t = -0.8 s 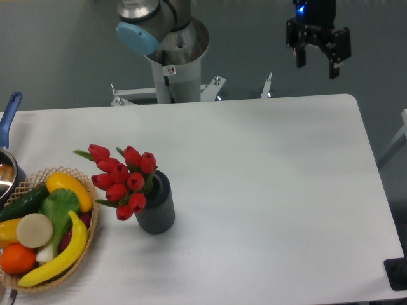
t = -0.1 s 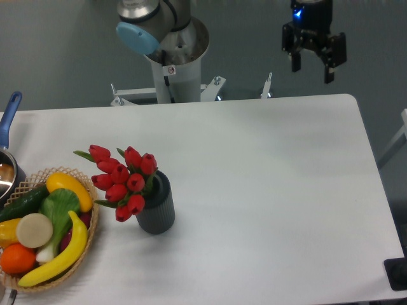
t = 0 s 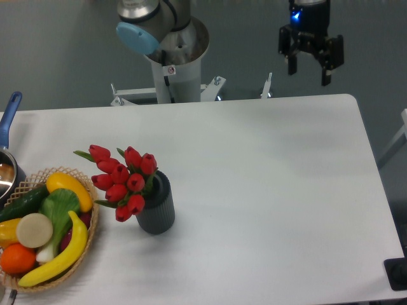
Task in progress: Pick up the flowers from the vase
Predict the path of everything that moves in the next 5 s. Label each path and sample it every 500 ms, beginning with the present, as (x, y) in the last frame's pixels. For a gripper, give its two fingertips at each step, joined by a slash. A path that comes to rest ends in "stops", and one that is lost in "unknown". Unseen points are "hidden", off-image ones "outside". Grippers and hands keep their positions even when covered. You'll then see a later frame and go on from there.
gripper: (324, 83)/(294, 73) (309, 97)/(271, 90) (271, 123)/(234, 110) (217, 139)/(185, 119) (191, 149)/(162, 126) (172, 168)/(146, 141) (166, 178)/(142, 150) (156, 190)/(134, 161) (144, 198)/(124, 167) (139, 197)/(122, 170) (133, 193)/(122, 176)

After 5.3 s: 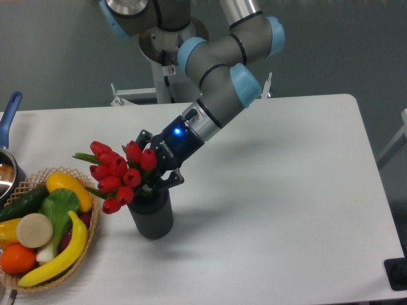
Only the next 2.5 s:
red tulip bouquet: (120, 175) (121, 175) (114, 164) (108, 152) (128, 142) (167, 131)
gripper: (133, 193)/(124, 177) (136, 192)/(124, 176) (130, 184)/(116, 167) (122, 172)/(106, 155) (123, 164)/(104, 145) (160, 157)/(138, 139)

